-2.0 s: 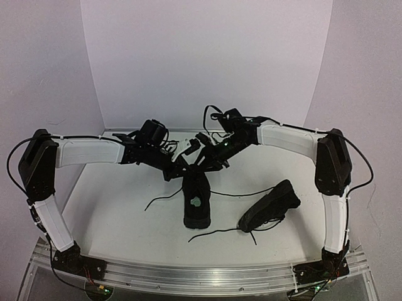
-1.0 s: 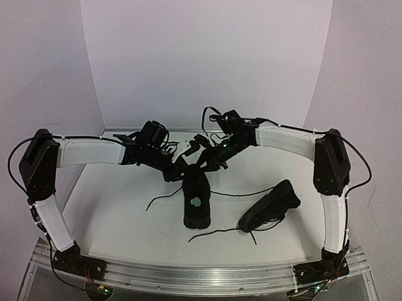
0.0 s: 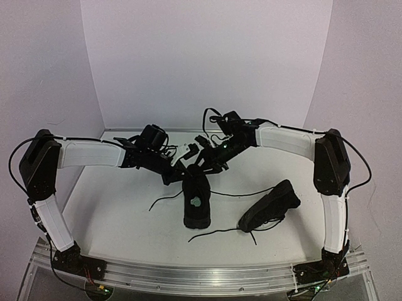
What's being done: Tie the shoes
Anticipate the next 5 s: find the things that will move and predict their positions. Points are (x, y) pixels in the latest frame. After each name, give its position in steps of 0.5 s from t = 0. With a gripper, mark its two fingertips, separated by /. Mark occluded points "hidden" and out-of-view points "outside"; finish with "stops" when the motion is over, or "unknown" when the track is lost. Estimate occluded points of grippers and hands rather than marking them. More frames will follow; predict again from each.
left gripper: (192, 176)/(191, 177) (192, 173)/(190, 175) (191, 171)/(190, 173) (191, 168)/(188, 173) (191, 164)/(187, 178) (193, 166)/(189, 180) (194, 170)/(191, 177) (195, 171)/(192, 176) (199, 172)/(196, 176) stops
right gripper: (193, 168)/(198, 174) (193, 168)/(197, 173) (193, 168)/(195, 171) (193, 167)/(194, 170) (194, 165)/(195, 168) (194, 164)/(195, 167) (194, 164)/(195, 167) (195, 163)/(196, 165) (196, 162)/(198, 164) (198, 161)/(200, 165) (229, 164)/(231, 167)

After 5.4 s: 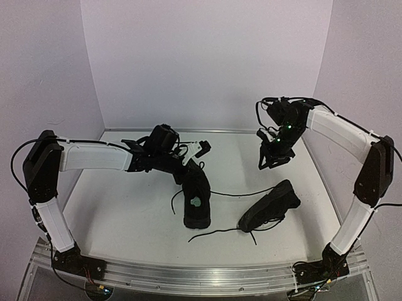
black shoelace: (209, 187) (209, 187) (209, 187) (209, 187) (209, 187) (208, 185) (206, 181) (195, 173) (184, 182) (182, 187) (182, 187)
left gripper: (200, 173)/(199, 176) (201, 174)/(199, 177) (202, 175)/(200, 177) (202, 175)/(200, 177) (202, 174)/(200, 177) (202, 174)/(200, 177) (201, 175)/(199, 178) (196, 179)/(194, 181) stops
right gripper: (259, 167)/(261, 169) (263, 176)/(266, 178) (267, 184)/(270, 185) (269, 186)/(272, 187) (269, 187)/(272, 189) (265, 181)/(268, 183) (252, 164)/(255, 166) (206, 129)/(208, 132) (189, 138)/(195, 143) (200, 151)/(208, 158) (202, 168)/(209, 174)

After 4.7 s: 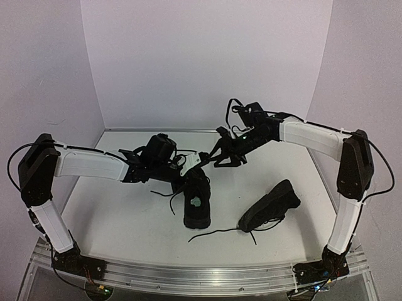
black shoelace: (182, 187) (182, 187) (182, 187) (182, 188) (182, 188) (182, 188) (182, 188) (178, 186) (174, 184) (184, 188) (198, 193)
left gripper: (195, 181)/(193, 184) (195, 181)/(193, 184) (195, 181)/(193, 183) (187, 174)/(184, 177) (165, 179)/(163, 181) (166, 194)/(162, 195) (164, 196)/(162, 197) (151, 190)/(149, 192) (138, 184)/(136, 187) (174, 195)/(172, 199) (223, 211)/(220, 215)
right gripper: (207, 159)/(214, 166) (198, 173)/(205, 179) (197, 174)/(199, 176) (198, 174)/(200, 176) (198, 174)/(200, 176) (198, 174)/(200, 176) (198, 172)/(199, 175) (200, 174)/(202, 176) (202, 175)/(204, 178) (203, 172)/(205, 175) (202, 168)/(204, 170)

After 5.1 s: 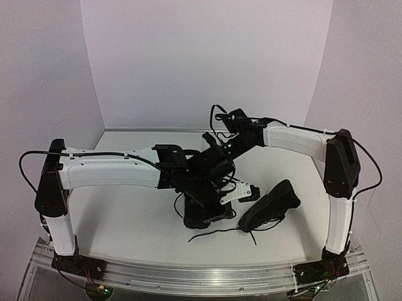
left gripper: (232, 214)/(229, 218) (215, 184)/(213, 188) (180, 163)/(178, 166) (166, 166)/(166, 169) (173, 169)/(172, 172) (181, 169)/(180, 172) (182, 169)/(181, 172) (182, 168)/(180, 171) (182, 168)/(180, 171) (180, 169)/(179, 172) (176, 169)/(176, 172)
right gripper: (202, 167)/(204, 169) (198, 165)/(200, 167) (188, 166)/(190, 168) (176, 171)/(181, 175) (183, 165)/(191, 169) (194, 162)/(202, 167) (195, 169)/(201, 175) (194, 170)/(201, 177) (195, 172)/(201, 178) (198, 175)/(201, 178) (202, 177)/(205, 179)

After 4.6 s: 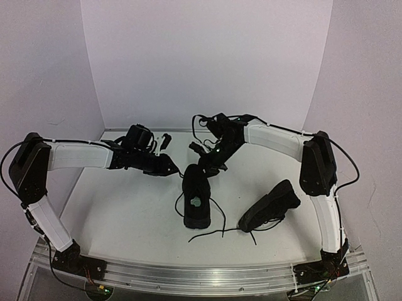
left gripper: (179, 169)/(178, 172) (176, 169)/(176, 172) (184, 166)/(184, 169) (190, 167)/(188, 170) (194, 166)/(191, 171) (194, 168)/(191, 173) (190, 173)/(188, 176) (186, 175)/(184, 177) (183, 165)/(184, 171) (181, 162)/(183, 173) (183, 179)/(180, 190)

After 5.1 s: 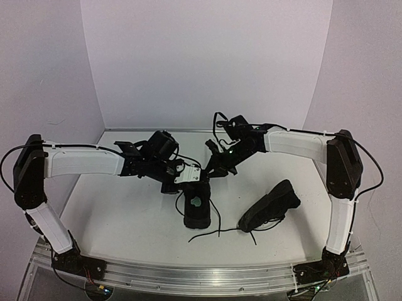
left gripper: (183, 181)/(179, 193) (189, 188)/(183, 197) (190, 188)/(186, 194) (191, 185)/(187, 191) (190, 185)/(183, 194) (191, 189)/(187, 195) (191, 190)/(188, 194) (192, 186)/(190, 190) (194, 181)/(192, 185) stops

